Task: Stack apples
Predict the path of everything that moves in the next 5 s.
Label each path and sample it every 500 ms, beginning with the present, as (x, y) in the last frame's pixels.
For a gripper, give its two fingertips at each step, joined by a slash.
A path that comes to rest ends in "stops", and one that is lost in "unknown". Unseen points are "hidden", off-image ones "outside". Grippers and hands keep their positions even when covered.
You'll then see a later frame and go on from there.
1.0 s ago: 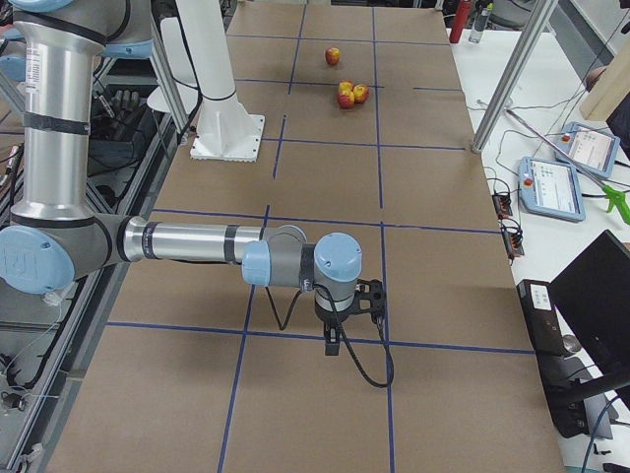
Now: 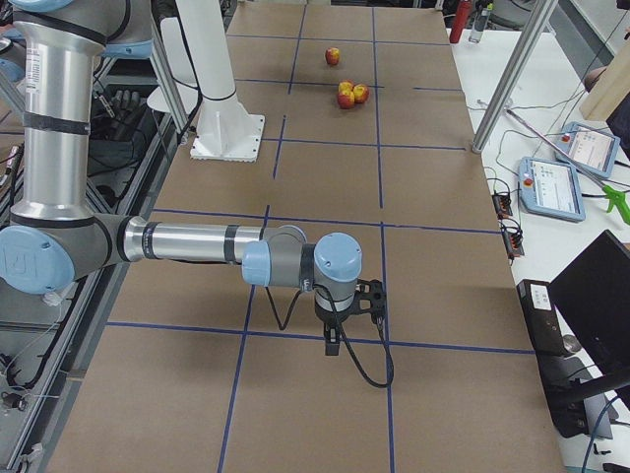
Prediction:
red-yellow apple: (333, 56) (333, 56) (333, 56) (333, 56) (333, 56) (334, 56) (335, 55) (339, 63) (344, 72) (348, 80) (350, 80)
right gripper: outside outside outside (334, 49)/(335, 43) (333, 57)/(334, 51) (333, 59)/(334, 53) (334, 61)/(335, 55) (339, 68)/(340, 62) (345, 76)/(346, 70) (351, 84)/(351, 78) (352, 85)/(352, 79)

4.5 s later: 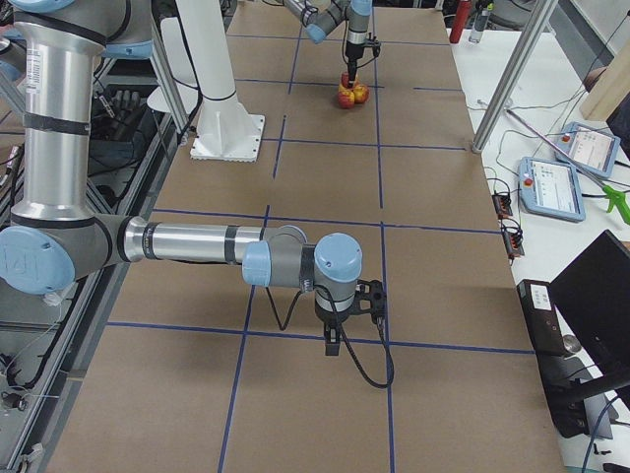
right gripper: (351, 84)/(351, 78) (352, 85)/(352, 79) (353, 85)/(353, 79) (353, 86)/(353, 80) (353, 86)/(353, 79) (364, 59)/(363, 52) outside outside outside outside outside

